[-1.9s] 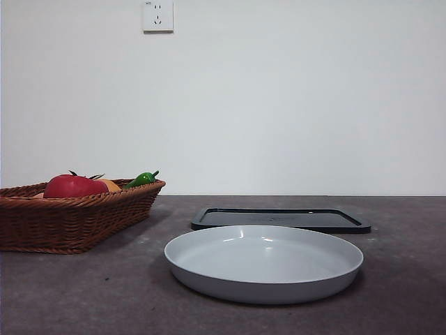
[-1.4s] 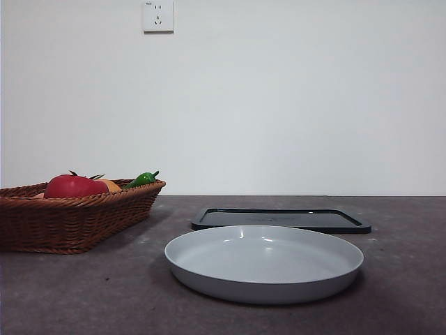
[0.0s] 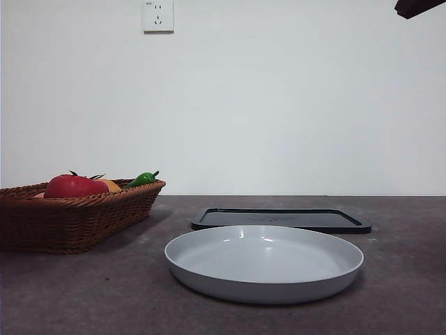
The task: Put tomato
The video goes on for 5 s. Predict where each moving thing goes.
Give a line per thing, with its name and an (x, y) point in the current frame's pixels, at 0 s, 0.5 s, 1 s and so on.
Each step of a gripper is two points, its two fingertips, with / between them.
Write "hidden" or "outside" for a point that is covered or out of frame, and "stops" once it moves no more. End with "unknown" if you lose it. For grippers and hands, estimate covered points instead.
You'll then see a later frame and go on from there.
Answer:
red tomato: (75, 199) (75, 199) (75, 199) (75, 199) (73, 198) (69, 198) (70, 192) (96, 137) (171, 90) (247, 153) (261, 209)
left gripper: outside outside (29, 32)/(5, 56) (78, 103)/(26, 120) (97, 169)/(48, 174) (102, 201)/(55, 201) (103, 192)/(59, 193) (125, 128)/(84, 138) (199, 71)/(157, 96) (278, 132)/(232, 154) (294, 191)/(249, 204)
right gripper: (397, 10)/(403, 17) (389, 1)/(410, 31) (380, 0)/(415, 41) (380, 0)/(415, 41) (380, 0)/(415, 41) (380, 0)/(415, 41) (379, 0)/(415, 40) (378, 0)/(413, 39) stops

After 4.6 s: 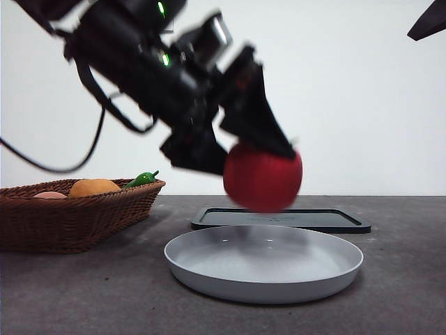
red tomato: (263, 176) (261, 219) (260, 229) (260, 228) (250, 228) (255, 228) (251, 228) (253, 228) (256, 227) (257, 167) (264, 154)
left gripper: (294, 156)/(248, 174) (294, 202)/(249, 212) (296, 212)/(247, 222) (262, 117)/(216, 143) (133, 58)/(80, 48) (53, 59)/(10, 51) (42, 64)/(0, 59) stops
right gripper: (376, 0)/(411, 38) (376, 0)/(411, 38) (376, 0)/(411, 38) (376, 0)/(411, 38) (376, 0)/(411, 38) (368, 0)/(405, 46) (276, 82)/(326, 118) (229, 163)/(284, 180) (216, 217)/(270, 219) (226, 172)/(275, 171) (240, 157)/(279, 156)

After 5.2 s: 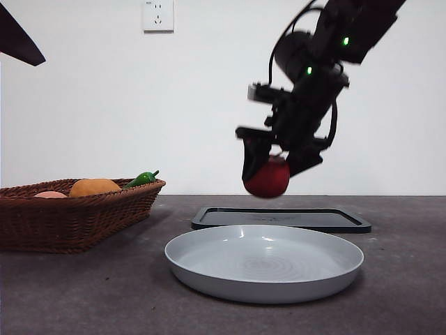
red tomato: (266, 177) (276, 200) stops
left gripper: (42, 64)/(0, 59) (42, 64)/(0, 59) (42, 64)/(0, 59) (42, 64)/(0, 59) (42, 64)/(0, 59) (50, 49)/(19, 50) (64, 22)/(55, 32) (63, 21)/(56, 28) (64, 10)/(59, 16) outside outside
right gripper: (245, 181)/(280, 178) (254, 203)/(290, 201) (260, 147)/(307, 152) (309, 3)/(361, 30) (375, 0)/(411, 24) (411, 0)/(435, 20) outside outside outside outside outside

